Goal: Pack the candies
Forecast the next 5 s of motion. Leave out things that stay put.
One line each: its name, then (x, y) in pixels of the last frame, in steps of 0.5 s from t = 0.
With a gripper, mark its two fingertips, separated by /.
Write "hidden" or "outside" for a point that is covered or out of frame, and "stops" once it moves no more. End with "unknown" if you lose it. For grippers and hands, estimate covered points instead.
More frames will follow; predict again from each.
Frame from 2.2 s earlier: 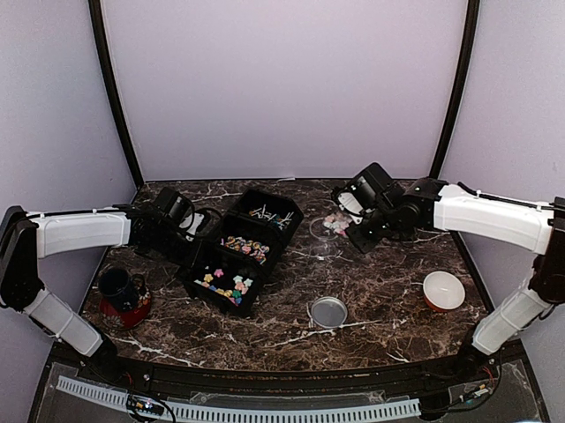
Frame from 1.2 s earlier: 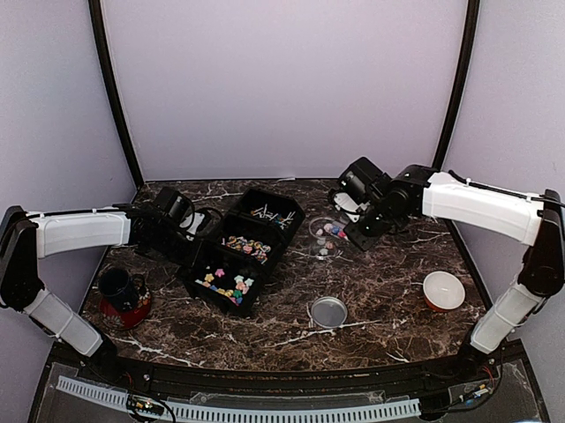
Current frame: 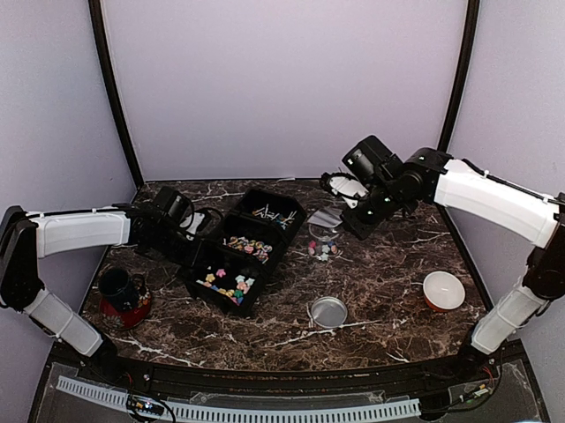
metal scoop: (332, 220) (314, 223) (296, 227) (277, 237) (268, 254) (258, 272) (250, 283) (242, 286) (232, 290) (227, 291) (227, 287)
second portion of star candies: (227, 286) (224, 280) (222, 274) (219, 272) (218, 276) (218, 280) (216, 282) (214, 284) stops
robot's right gripper: (345, 227)/(347, 225) (325, 215)/(327, 213) (316, 215)/(317, 213) (293, 247)/(294, 245) (280, 262)/(281, 259) (276, 275)/(277, 272) (264, 280)/(265, 278) (254, 286)/(254, 284) (241, 293)/(241, 290) (233, 298)/(234, 295) (235, 298)/(236, 296)

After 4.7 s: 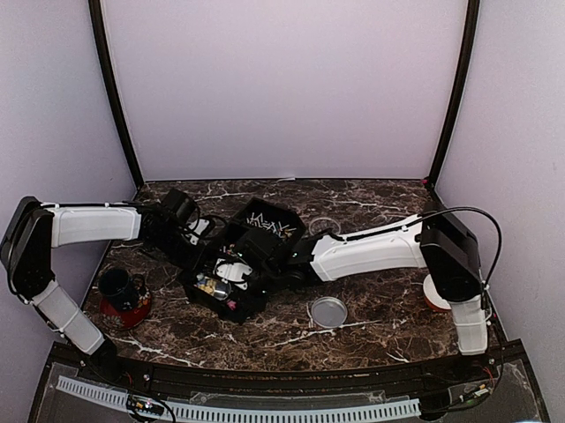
metal scoop: (226, 290) (227, 286) (230, 286) (236, 284) (246, 271) (256, 257) (265, 244) (306, 227) (334, 224) (342, 231) (343, 235)
second portion of star candies: (210, 286) (213, 285) (215, 283) (224, 281) (235, 267) (247, 253) (258, 239) (302, 223) (332, 223) (340, 231) (340, 234)
robot's right gripper: (234, 299)/(235, 297) (236, 297)/(236, 295) (240, 296)/(241, 294) (252, 294)/(253, 292) (259, 290)/(261, 288) (269, 287)/(271, 285) (280, 257)/(282, 255) (322, 238)/(324, 236) (351, 240)/(353, 238) (353, 244)/(355, 242) (354, 245)/(356, 244)

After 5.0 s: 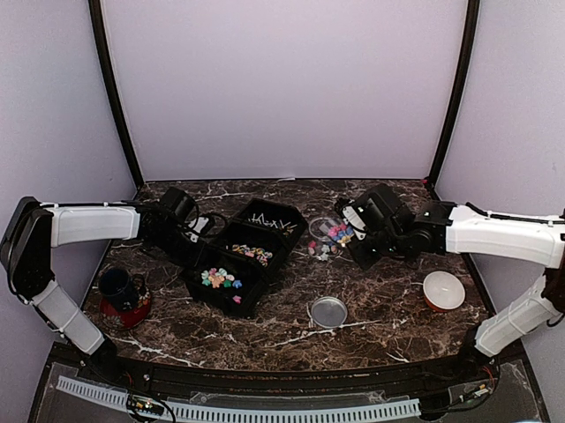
black three-compartment candy bin: (245, 257) (245, 257) (245, 257) (245, 257) (245, 257) (245, 256) (244, 256) (244, 256) (245, 257) (240, 263) (237, 267)
metal scoop: (343, 235) (344, 237) (343, 236) (342, 236) (342, 234) (341, 233) (338, 228) (332, 225) (321, 221) (314, 229) (315, 232)
second portion of star candies: (340, 234) (339, 236) (337, 236) (335, 236) (325, 243) (323, 247) stops
portion of swirl lollipops: (250, 254) (250, 254) (250, 254) (250, 254) (250, 254) (250, 252) (250, 251) (249, 251) (251, 253) (242, 259) (239, 263)
robot's left gripper: (207, 266)/(210, 266) (207, 266)/(210, 266) (207, 266)/(210, 266) (207, 266)/(210, 266) (207, 266)/(210, 266) (207, 265)/(209, 265) (207, 264)/(209, 265) (207, 264)/(209, 265) (208, 266)/(210, 266) (202, 276)/(205, 277) (199, 279)/(205, 280)
robot's right gripper: (354, 245)/(356, 244) (357, 248)/(359, 246) (359, 244)/(361, 242) (359, 242)/(361, 240) (359, 240)/(360, 238) (359, 237)/(361, 235) (358, 231)/(359, 229) (353, 228)/(355, 226) (334, 233)/(336, 231) (326, 242)/(328, 240) (328, 245)/(330, 242)

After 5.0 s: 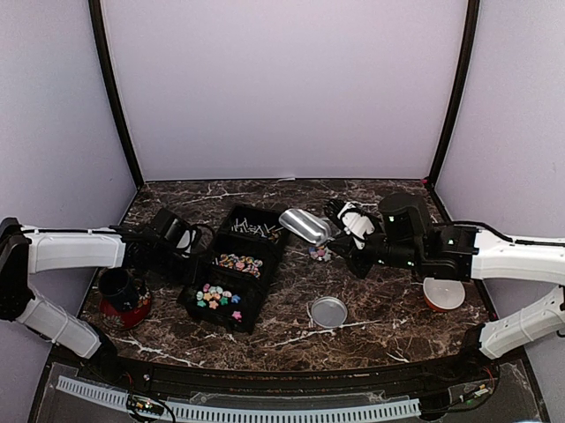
black three-compartment candy bin: (237, 267) (237, 267) (237, 267) (237, 267) (237, 267) (237, 267) (235, 268) (240, 273) (242, 271) (240, 262) (230, 277)
metal scoop: (315, 232) (316, 231) (317, 230) (317, 230) (315, 235) (313, 241) (303, 234) (300, 221) (301, 214) (296, 215) (286, 257)
portion of swirl lollipops: (239, 263) (239, 263) (239, 263) (239, 263) (239, 263) (239, 263) (239, 264) (245, 268) (253, 264) (252, 255) (235, 272)
robot's left gripper: (200, 278)/(206, 279) (194, 264)/(207, 265) (204, 234)/(221, 238) (206, 239)/(221, 243) (210, 249)/(219, 251) (213, 252)/(218, 254) (216, 253)/(219, 254) (219, 260)/(222, 260) (231, 267)/(232, 266) (225, 256)/(227, 255) (210, 261)/(213, 261)
robot's right gripper: (328, 245)/(330, 242) (329, 244)/(331, 241) (330, 245)/(331, 243) (331, 244)/(333, 242) (330, 248)/(331, 245) (328, 253)/(330, 251) (319, 247)/(321, 245) (318, 236)/(319, 234) (319, 226)/(321, 224) (315, 226)/(317, 224) (304, 264)/(305, 261)

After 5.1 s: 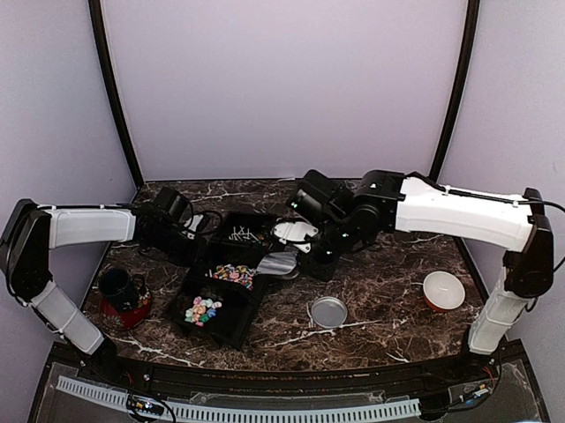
black three-compartment candy bin: (229, 279) (225, 285) (222, 288) (219, 290) (218, 290) (217, 290) (215, 289) (214, 285) (214, 279) (216, 282) (225, 270)
metal scoop: (284, 263) (268, 280) (254, 286) (245, 288) (240, 288) (234, 287) (231, 285) (225, 284) (225, 279) (226, 280) (227, 267)
portion of swirl lollipops: (233, 275) (230, 283) (225, 287) (222, 289) (220, 289) (218, 288) (213, 285) (205, 281) (207, 274) (207, 277) (216, 265)
robot's left gripper: (210, 264)/(213, 264) (212, 269)/(215, 269) (211, 269)/(214, 270) (208, 271)/(211, 272) (202, 271)/(205, 272) (203, 270)/(206, 271) (202, 268)/(205, 269) (198, 267)/(201, 268) (200, 257)/(202, 258) (198, 262)/(200, 263) (205, 251)/(208, 251)
robot's right gripper: (302, 270)/(303, 267) (285, 284)/(286, 281) (273, 287)/(274, 284) (261, 294)/(262, 291) (242, 294)/(242, 292) (246, 292)/(247, 290) (243, 292)/(244, 290) (239, 292)/(240, 290) (239, 283)/(240, 281) (238, 289)/(240, 287) (242, 273)/(244, 271)

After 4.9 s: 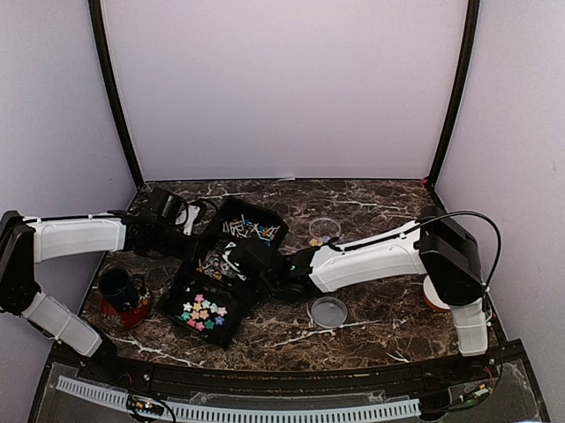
black three-compartment candy bin: (225, 270) (225, 274) (225, 278) stops
metal scoop: (227, 267) (229, 270) (233, 271) (243, 266) (257, 247) (309, 220) (335, 217) (338, 226) (337, 227) (337, 225) (333, 225)
portion of swirl lollipops: (215, 264) (219, 267) (225, 267) (234, 264) (247, 244) (300, 217) (327, 214) (334, 225) (333, 228) (332, 228) (327, 230)
robot's right gripper: (243, 274)/(245, 273) (243, 277)/(244, 275) (250, 279)/(252, 277) (258, 276)/(259, 274) (272, 258)/(274, 256) (324, 230)/(326, 228) (353, 223)/(355, 222) (354, 233)/(356, 232) (355, 233)/(356, 232) (357, 229)/(359, 227) (354, 225)/(355, 223)

